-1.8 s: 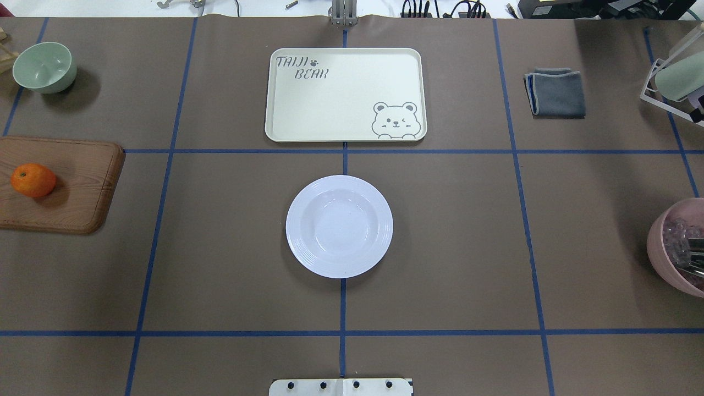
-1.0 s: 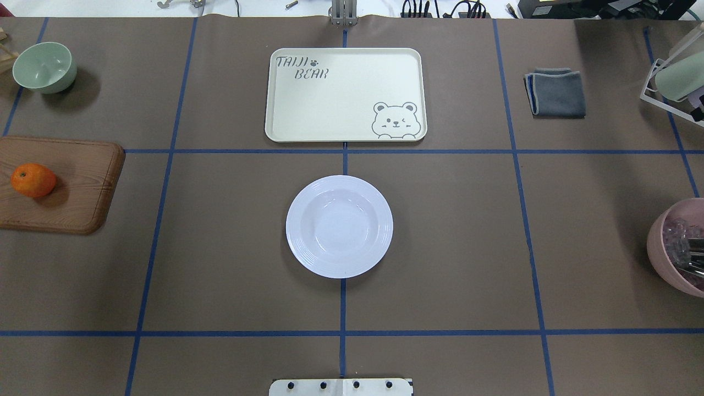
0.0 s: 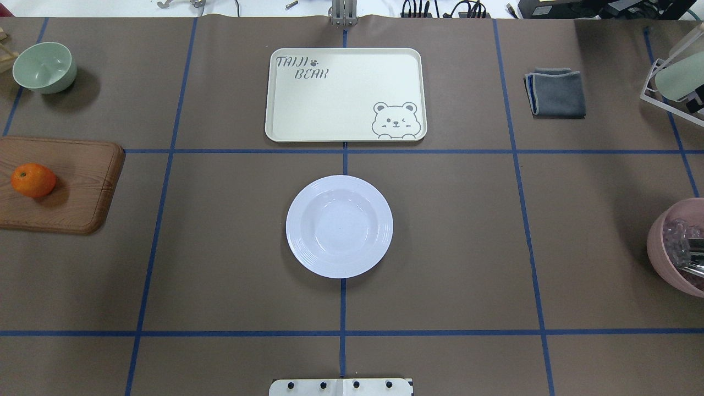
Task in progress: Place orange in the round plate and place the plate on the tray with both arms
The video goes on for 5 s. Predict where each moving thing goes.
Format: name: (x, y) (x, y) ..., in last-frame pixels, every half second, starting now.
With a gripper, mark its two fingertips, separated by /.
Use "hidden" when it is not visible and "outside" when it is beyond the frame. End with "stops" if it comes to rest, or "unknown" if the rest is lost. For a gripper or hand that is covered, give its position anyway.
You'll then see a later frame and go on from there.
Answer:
orange: (34, 180) (34, 180) (34, 180) (34, 180) (34, 180) (34, 180) (36, 181) (37, 181) (46, 180) (142, 173) (282, 198)
robot's left gripper: outside outside outside outside/(20, 167) outside/(35, 171) (9, 158)/(48, 165) (10, 163)/(48, 169) (13, 168)/(51, 174) (27, 173)/(56, 177) (128, 165)/(156, 159) (276, 202)/(305, 190)
robot's right gripper: (692, 109)/outside (681, 111)/outside (662, 116)/(698, 108) (641, 121)/(678, 115) (629, 126)/(663, 118) (620, 134)/(653, 124) (615, 138)/(648, 128) (608, 140)/(641, 131) (604, 141)/(638, 133) (600, 143)/(633, 135) (581, 150)/(614, 141)

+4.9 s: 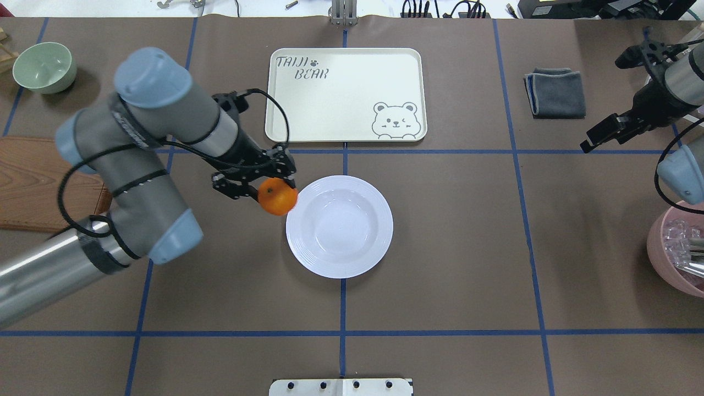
orange: (277, 196) (312, 213) (346, 230) (346, 229) (349, 229) (349, 229) (349, 229) (349, 229) (349, 229) (349, 229) (342, 224)
robot's left gripper: (261, 197)/(290, 185) (330, 223)/(360, 213) (329, 228)/(358, 219) (316, 223)/(355, 211) (281, 201)/(320, 185) (242, 174)/(282, 156) (209, 157)/(249, 143) stops
robot's right gripper: (584, 149)/(617, 140) (565, 153)/(597, 143) (557, 154)/(588, 144) (511, 159)/(546, 157) (463, 187)/(498, 188) (410, 192)/(441, 203) (380, 202)/(406, 219) (376, 217)/(401, 233) (373, 223)/(394, 236) (370, 226)/(390, 239) (372, 230)/(377, 233)

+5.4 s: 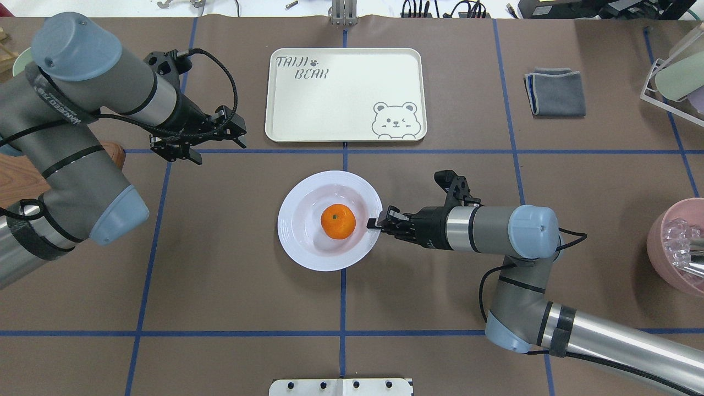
orange: (338, 221) (334, 192) (338, 137) (340, 91) (336, 69) (333, 80) (336, 86) stops
white round plate: (330, 220) (343, 193) (354, 142) (349, 99) (338, 79) (335, 90) (336, 97) stops
robot's left gripper: (202, 158)/(242, 144) (201, 159)/(242, 144) (195, 162)/(236, 147) (183, 168)/(224, 153) (166, 177)/(208, 162) (164, 176)/(206, 161) (165, 172)/(207, 157) (145, 159)/(187, 146) (63, 156)/(107, 156) outside/(12, 164) outside
robot's right gripper: (369, 224)/(372, 226) (380, 191)/(381, 192) (389, 145)/(390, 147) (388, 108)/(388, 110) (357, 95)/(357, 97) (354, 104)/(357, 116) (375, 109)/(384, 146) (413, 127)/(437, 154) (491, 112)/(526, 119) (588, 97)/(626, 91) (679, 99)/outside

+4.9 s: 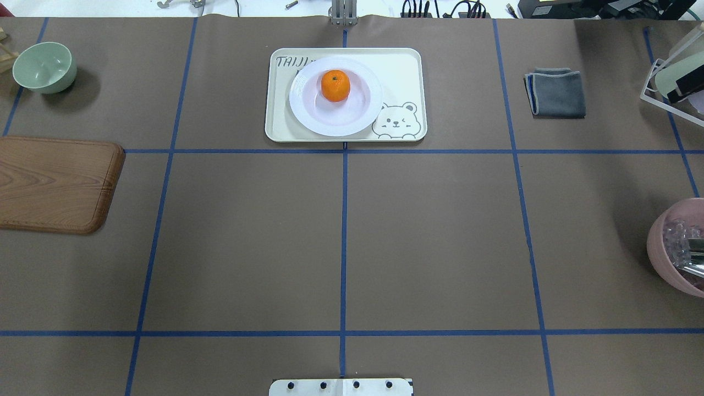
robot's right gripper: (671, 99)/outside (689, 106)/outside (692, 102)/outside (685, 105)/outside (679, 107)/outside stops

